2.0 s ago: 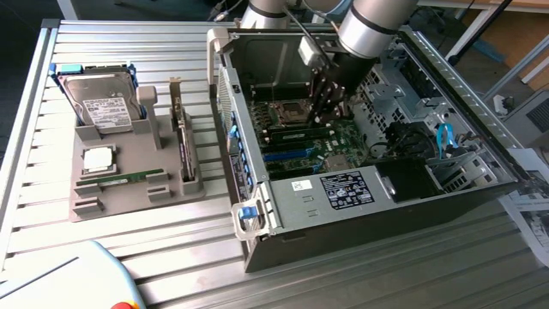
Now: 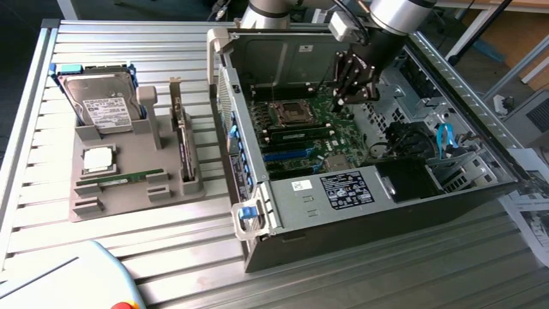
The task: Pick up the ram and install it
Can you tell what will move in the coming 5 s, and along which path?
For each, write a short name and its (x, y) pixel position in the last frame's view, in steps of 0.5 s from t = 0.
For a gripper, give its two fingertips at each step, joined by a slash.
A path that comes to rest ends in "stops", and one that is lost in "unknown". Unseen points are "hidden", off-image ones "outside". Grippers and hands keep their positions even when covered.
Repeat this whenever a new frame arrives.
black robot gripper: (332, 109)/(335, 112) (341, 108)/(344, 111) (350, 107)/(353, 110) (351, 107)/(353, 110) (353, 107)/(356, 110) (357, 107)/(359, 110) (358, 108)/(361, 110) (357, 109)/(359, 111) (348, 111)/(349, 114) (339, 114)/(341, 117) (333, 118)/(334, 120)

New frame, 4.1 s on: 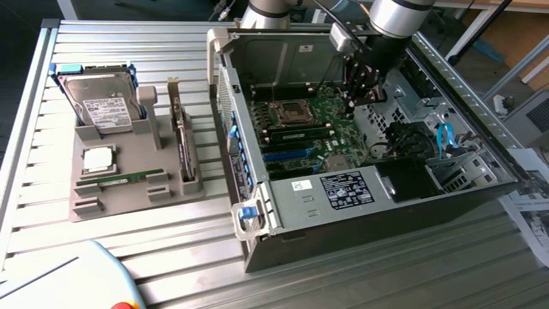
black robot gripper: (346, 112)/(347, 114) (337, 115)/(339, 117) (332, 119)/(334, 121) (329, 124)/(331, 126) (329, 127)/(331, 130) (329, 128)/(330, 131) (328, 127)/(330, 130) (325, 124)/(327, 127) (316, 123)/(317, 126) (302, 124)/(303, 126) (287, 124)/(289, 127)

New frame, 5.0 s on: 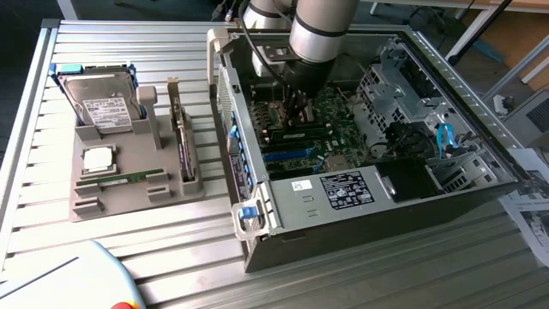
black robot gripper: (287, 124)/(289, 127) (285, 127)/(286, 129) (282, 128)/(284, 131) (281, 130)/(283, 133) (281, 131)/(282, 134) (281, 128)/(283, 130) (283, 124)/(284, 127) (286, 120)/(287, 122) (290, 114)/(292, 117) (302, 113)/(304, 115) (314, 111)/(316, 114)

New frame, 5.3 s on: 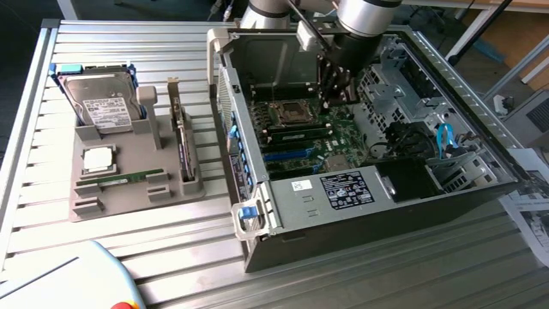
black robot gripper: (321, 111)/(323, 113) (335, 111)/(337, 113) (337, 111)/(340, 113) (337, 111)/(340, 113) (337, 111)/(340, 113) (337, 111)/(339, 113) stops

